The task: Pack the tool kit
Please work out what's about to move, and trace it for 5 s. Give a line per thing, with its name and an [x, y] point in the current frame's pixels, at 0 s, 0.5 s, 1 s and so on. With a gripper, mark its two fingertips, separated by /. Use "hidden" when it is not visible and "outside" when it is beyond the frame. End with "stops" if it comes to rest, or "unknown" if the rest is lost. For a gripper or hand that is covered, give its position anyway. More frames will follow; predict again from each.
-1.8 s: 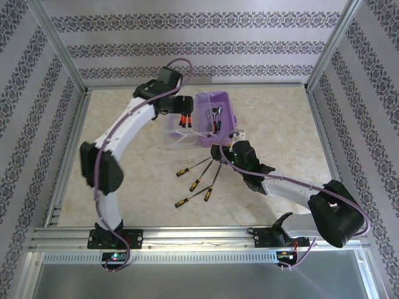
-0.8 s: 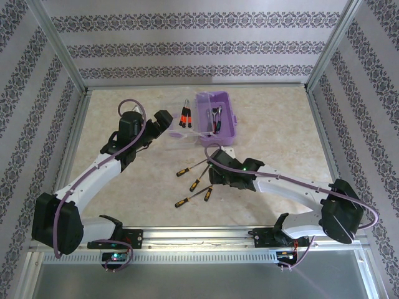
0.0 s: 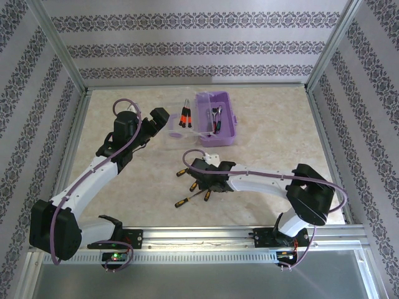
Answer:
black and yellow handled file: [213, 183] [212, 184] [213, 184] [219, 183] [220, 183] [227, 178] [223, 157] [214, 131] [207, 119] [200, 110] [192, 114]
robot's right gripper: [204, 180]/[218, 179] [206, 190]/[217, 189] [210, 192]/[217, 191] [219, 189]/[224, 189] [220, 188]/[225, 188] [228, 185]/[232, 185] [221, 161]/[225, 160] [213, 138]/[216, 137] [204, 116]/[207, 116] [197, 115]/[201, 115] [195, 116]/[201, 117]

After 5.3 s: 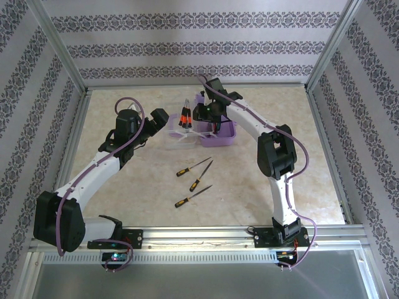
black and yellow handled file: [200, 178] [200, 178] [200, 178] [201, 177] [206, 174] [217, 170] [221, 169] [221, 169] [220, 169] [221, 169] [225, 162]
robot's right gripper: [196, 118]/[202, 119] [206, 132]/[217, 132] [202, 173]/[213, 172] [195, 178]/[206, 178] [201, 177]/[209, 177] [218, 172]/[226, 172] [217, 170]/[227, 169] [219, 175]/[226, 174] [220, 175]/[224, 174] [221, 176]/[224, 176] [225, 170]/[229, 170]

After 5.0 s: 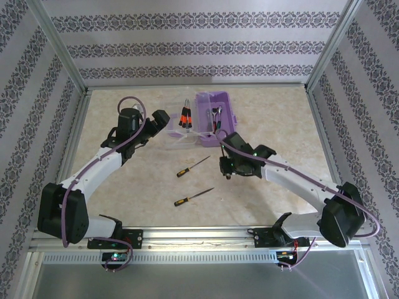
black and yellow handled file: [225, 161] [209, 120] [201, 113] [198, 115] [196, 117] stops
black and yellow handled file: [193, 197] [193, 197] [193, 197] [193, 197] [193, 197] [193, 197] [193, 197] [191, 195] [190, 190] [197, 181] [200, 176]
robot's left gripper: [153, 129]/[167, 117] [134, 124]/[145, 108] [136, 124]/[146, 108] [136, 124]/[146, 108] [137, 124]/[147, 108] [140, 124]/[149, 108] [149, 126]/[159, 112] stops
robot's right gripper: [224, 167]/[228, 166] [205, 120]/[208, 120] [200, 118]/[203, 118] [196, 118]/[200, 119] [195, 119]/[199, 120] [203, 114]/[209, 115] [202, 162]/[212, 160] [192, 194]/[203, 193] [188, 190]/[199, 189] [201, 178]/[211, 177] [193, 175]/[207, 172]

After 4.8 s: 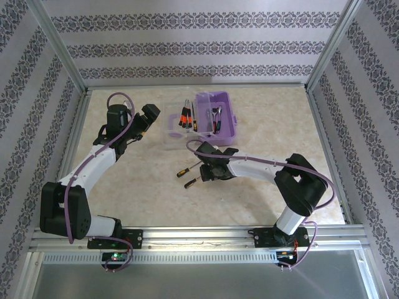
black and yellow handled file: [201, 177] [199, 176] [210, 178] [221, 180] [225, 181] [225, 181] [224, 180] [218, 177] [215, 176] [221, 175] [225, 174]
robot's right gripper: [206, 175]/[218, 172] [188, 179]/[202, 175] [203, 182]/[215, 180] [217, 181]/[229, 179] [216, 181]/[230, 180] [213, 183]/[227, 183] [211, 183]/[225, 181] [208, 178]/[220, 176] [212, 184]/[219, 183] [224, 182]/[226, 182] [224, 182]/[227, 182]

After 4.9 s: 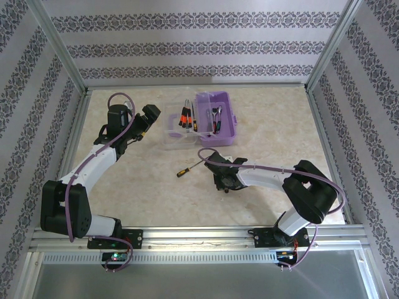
black and yellow handled file: [224, 175] [228, 169] [215, 142] [204, 120] [201, 115] [200, 116] stops
robot's left gripper: [148, 126]/[159, 111] [150, 127]/[161, 113] [160, 129]/[171, 116] [150, 125]/[161, 111] [150, 125]/[161, 111] [150, 124]/[161, 110] [150, 124]/[161, 110] [145, 122]/[156, 108] [141, 120]/[151, 106] stops
robot's right gripper: [223, 182]/[227, 182] [228, 177]/[231, 177] [227, 155]/[231, 154] [203, 124]/[206, 123] [200, 121]/[203, 121] [200, 122]/[204, 122] [200, 120]/[205, 120] [187, 139]/[201, 137] [185, 166]/[201, 163] [182, 168]/[197, 165] [192, 174]/[206, 172]

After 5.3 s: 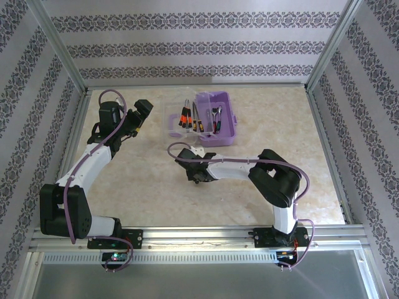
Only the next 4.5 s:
black and yellow handled file: [196, 166] [198, 167] [205, 160] [212, 151] [219, 142] [209, 123] [204, 114] [205, 115] stops
robot's left gripper: [142, 121]/[151, 106] [142, 121]/[152, 106] [143, 122]/[153, 107] [166, 124]/[178, 113] [170, 125]/[184, 117] [161, 123]/[176, 114] stops
robot's right gripper: [193, 172]/[203, 171] [197, 172]/[200, 171] [202, 175]/[206, 174] [222, 176]/[225, 176] [220, 149]/[224, 148] [204, 116]/[207, 116] [202, 119]/[205, 119] [203, 119]/[207, 119] stops

